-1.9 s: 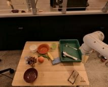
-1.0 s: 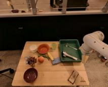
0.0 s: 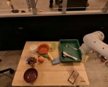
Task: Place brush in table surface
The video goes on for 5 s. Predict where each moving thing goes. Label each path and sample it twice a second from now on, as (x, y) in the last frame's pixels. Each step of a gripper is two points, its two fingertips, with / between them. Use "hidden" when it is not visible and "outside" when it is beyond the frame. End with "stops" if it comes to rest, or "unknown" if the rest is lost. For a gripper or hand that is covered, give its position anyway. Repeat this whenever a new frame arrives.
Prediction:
robot's right gripper: (83, 63)/(80, 50) (83, 63)/(80, 50) (83, 63)/(80, 50) (83, 63)/(80, 50) (83, 63)/(80, 50) (83, 62)/(80, 50) (79, 61)/(77, 49) (77, 61)/(74, 50) (75, 62)/(72, 50) (71, 62)/(69, 51) (69, 63)/(67, 51)

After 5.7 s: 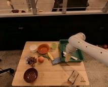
robot's right gripper: (67, 61)/(67, 50) (69, 56)/(71, 46) (68, 57)/(70, 48) (69, 58)/(71, 50) (67, 59)/(70, 50) (67, 58)/(69, 51) (68, 57)/(69, 53) (68, 55)/(68, 54) (69, 57)/(71, 52) (69, 59)/(74, 51) (70, 61)/(74, 53)

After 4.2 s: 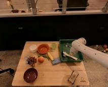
white dish brush: (69, 56) (69, 56) (69, 56) (70, 57) (70, 56) (70, 55) (70, 52) (69, 50) (68, 49) (67, 49) (67, 49)
robot's right gripper: (69, 58)/(72, 51) (70, 60)/(74, 51) (70, 61)/(74, 54) (70, 61)/(73, 56) (72, 58)/(72, 58) (70, 56)/(71, 56) (70, 53)/(70, 53) (70, 51)/(70, 50) (69, 50)/(69, 50) (69, 50)/(69, 50) (68, 51)/(68, 50)

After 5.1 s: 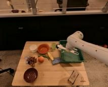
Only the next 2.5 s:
white dish brush: (66, 49) (66, 50) (66, 51) (65, 52) (64, 54) (63, 55)
robot's right gripper: (67, 51)/(68, 50) (67, 52)/(67, 51) (67, 53)/(67, 52) (66, 53)/(66, 53) (64, 55)/(64, 54) (64, 57)/(64, 56)

